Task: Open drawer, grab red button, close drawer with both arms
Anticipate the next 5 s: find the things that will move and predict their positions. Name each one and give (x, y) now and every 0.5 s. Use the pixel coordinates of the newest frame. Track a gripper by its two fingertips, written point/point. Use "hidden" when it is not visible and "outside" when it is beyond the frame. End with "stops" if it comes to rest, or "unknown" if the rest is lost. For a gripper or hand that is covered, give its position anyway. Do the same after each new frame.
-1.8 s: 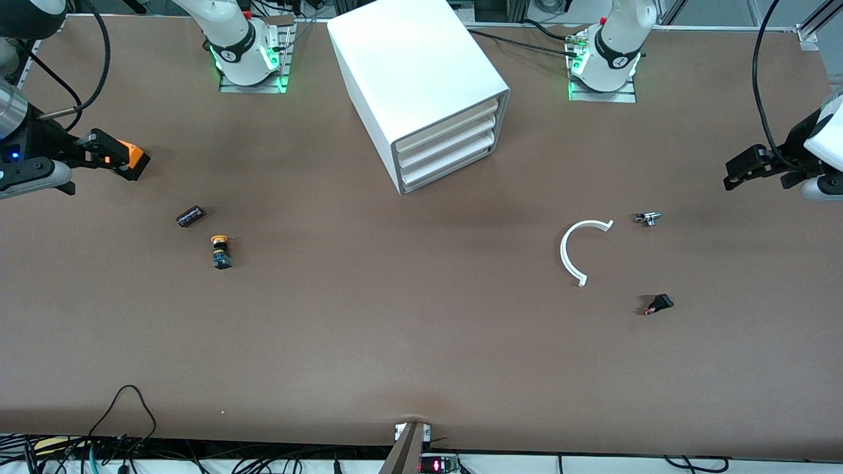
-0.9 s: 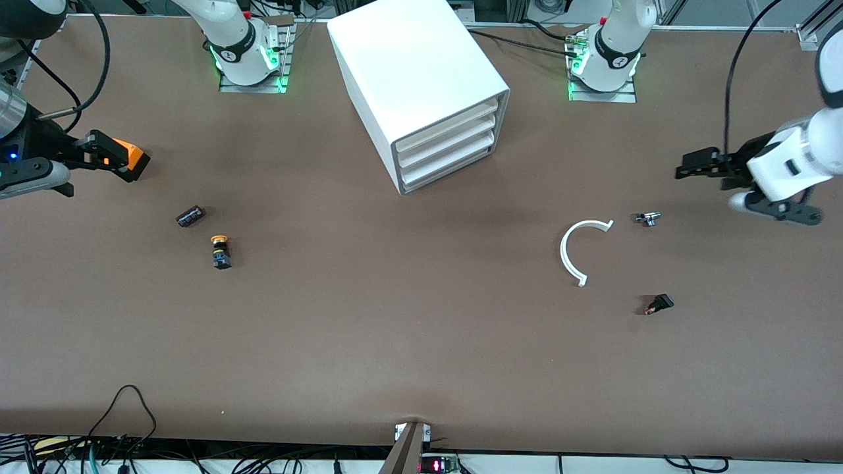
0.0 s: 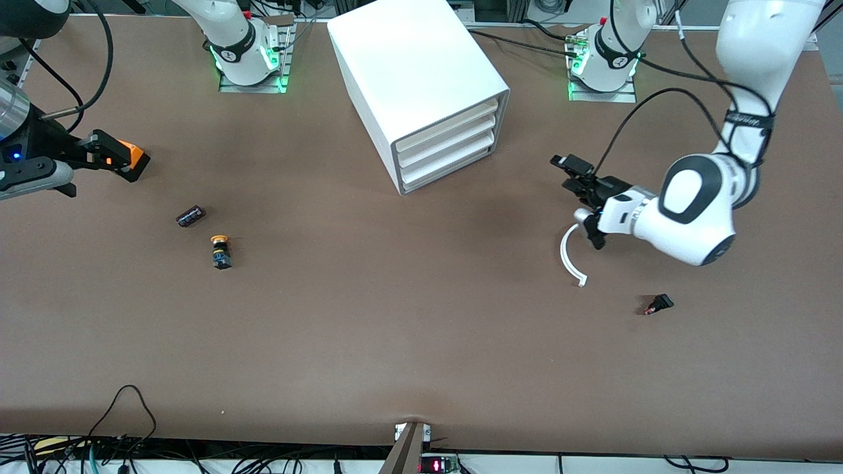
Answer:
white drawer: (447, 140) (447, 140) (447, 140) (447, 140) (447, 140) (447, 140) (448, 142) (453, 149) (457, 154) (460, 157) (462, 160)
robot's left gripper: (552, 160)/(563, 181) (515, 154)/(520, 169) (476, 143)/(479, 153) (466, 133)/(467, 143) (457, 129)/(458, 138) (453, 131)/(453, 133) (454, 135)/(454, 137) (464, 153)/(464, 156) (472, 169)/(472, 171) (480, 175)/(480, 182) (500, 180)/(502, 195)
robot's right gripper: (77, 192)/(131, 179) (77, 192)/(131, 179) (77, 192)/(131, 179) (77, 192)/(131, 179) (77, 192)/(131, 179) (77, 192)/(131, 179) (78, 193)/(132, 179) (103, 214)/(154, 200) (147, 219)/(194, 202) (212, 219)/(256, 204) (312, 205)/(356, 202)

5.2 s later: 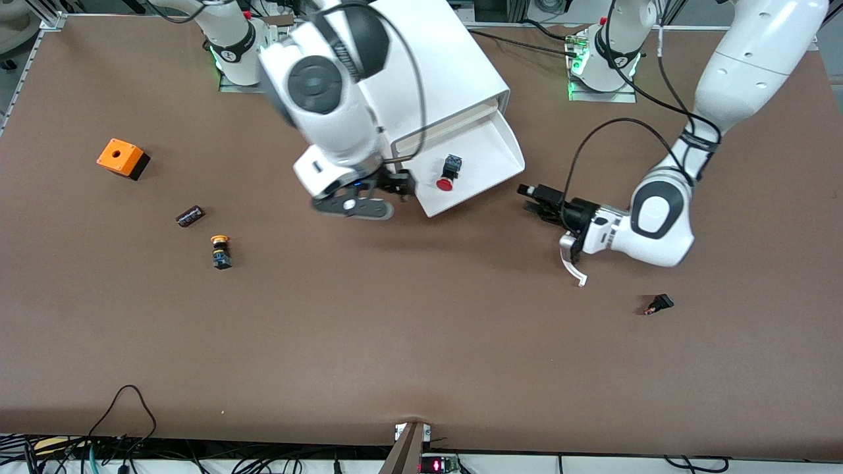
white drawer: (464, 162) (464, 162) (464, 162) (464, 162) (464, 162) (464, 162) (463, 161) (455, 153) (450, 145) stops
red push button: (449, 172) (449, 172) (449, 172) (449, 172) (444, 174) (379, 192) (266, 226) (173, 242) (143, 240) (154, 229) (162, 228)
robot's left gripper: (519, 190)/(525, 205) (570, 213)/(585, 235) (594, 220)/(616, 241) (588, 219)/(620, 228) (532, 210)/(569, 205) (484, 214)/(518, 201) (467, 208)/(499, 193) (446, 190)/(478, 176) (430, 173)/(461, 159) (424, 167)/(455, 152) (422, 165)/(452, 149)
robot's right gripper: (360, 193)/(402, 198) (430, 167)/(466, 180) (434, 168)/(468, 182) (443, 175)/(459, 182) (435, 183)/(451, 189) (366, 195)/(385, 198) (252, 224)/(272, 221) (159, 247)/(177, 241) (134, 241)/(149, 234) (146, 230)/(160, 225) (135, 239)/(165, 227)

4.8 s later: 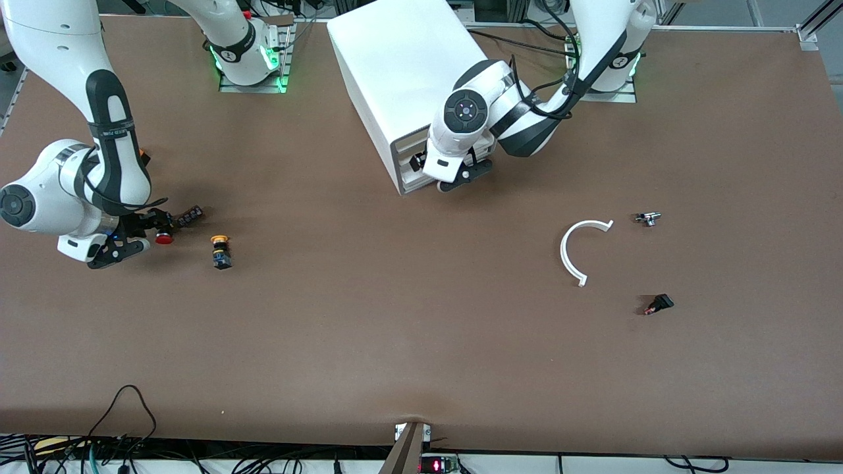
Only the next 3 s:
robot's left gripper: (421, 165)/(452, 149) (440, 189)/(471, 172) (500, 221)/(535, 207) (583, 204)/(625, 195) (655, 189)/(700, 187) (718, 181)/(770, 182) (734, 182)/(787, 183)
robot's right gripper: (144, 233)/(165, 224) (119, 248)/(155, 232) (130, 242)/(169, 224) (113, 211)/(157, 191) (101, 181)/(147, 162) (101, 182)/(147, 162) (91, 187)/(140, 170)

